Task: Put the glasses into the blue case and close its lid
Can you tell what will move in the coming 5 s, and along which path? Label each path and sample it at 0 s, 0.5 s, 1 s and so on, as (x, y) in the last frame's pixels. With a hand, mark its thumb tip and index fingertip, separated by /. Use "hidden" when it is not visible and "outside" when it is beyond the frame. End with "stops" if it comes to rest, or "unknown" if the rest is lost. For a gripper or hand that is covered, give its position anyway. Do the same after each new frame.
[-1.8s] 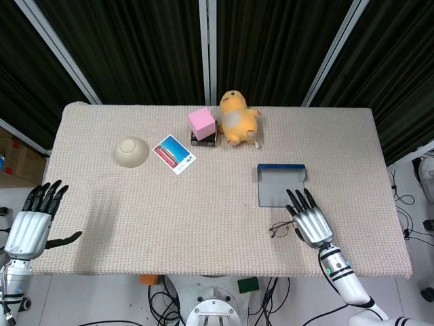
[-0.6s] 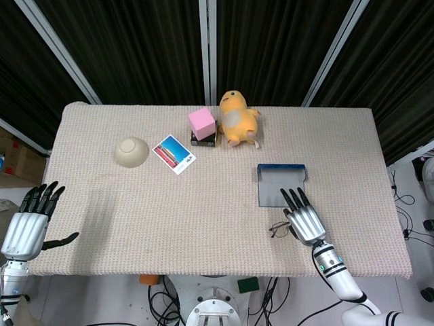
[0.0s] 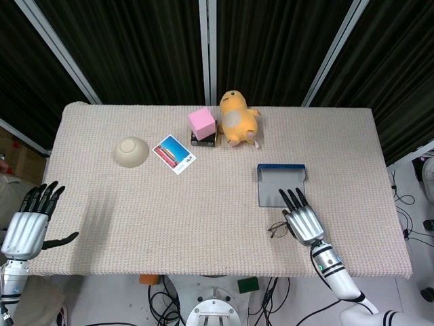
thin-framed glasses: (288, 228) (287, 221) (285, 199) (283, 183) (281, 180) (280, 177) stops
left robot hand: (78, 233)/(64, 187) (78, 233)/(64, 187) (78, 232)/(65, 186) (77, 230)/(63, 185) (76, 230)/(63, 185) (77, 230)/(65, 185) (79, 230)/(68, 185) (80, 230)/(69, 185) (81, 229)/(70, 184) (81, 230)/(70, 185) (83, 230)/(73, 184)
right robot hand: (287, 223)/(284, 212) (287, 217)/(285, 209) (286, 197)/(285, 187) (283, 182)/(283, 173) (281, 178)/(280, 169) (280, 177)/(279, 166) (284, 185)/(281, 170) (284, 188)/(280, 172) (282, 192)/(277, 171) (282, 204)/(277, 179) (287, 211)/(281, 189)

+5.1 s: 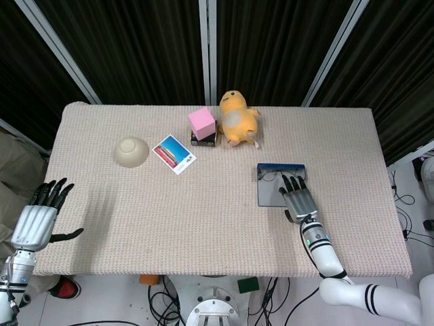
thin-framed glasses: (279, 175) (279, 174) (275, 175) (277, 180) (278, 186) hidden hidden hidden hidden hidden hidden
blue glasses case: (281, 185) (280, 184) (277, 182) (279, 184) (280, 189) (281, 192) (281, 195) (280, 193) (277, 191) stops
right robot hand: (286, 211)/(280, 189) (283, 206)/(278, 186) (282, 202)/(278, 187) (284, 200)/(279, 185) (283, 198)/(280, 187) (288, 198)/(286, 187) (288, 197)/(285, 184) (285, 193)/(280, 180) (281, 190)/(276, 176) (277, 186)/(268, 161) (278, 183)/(270, 152)

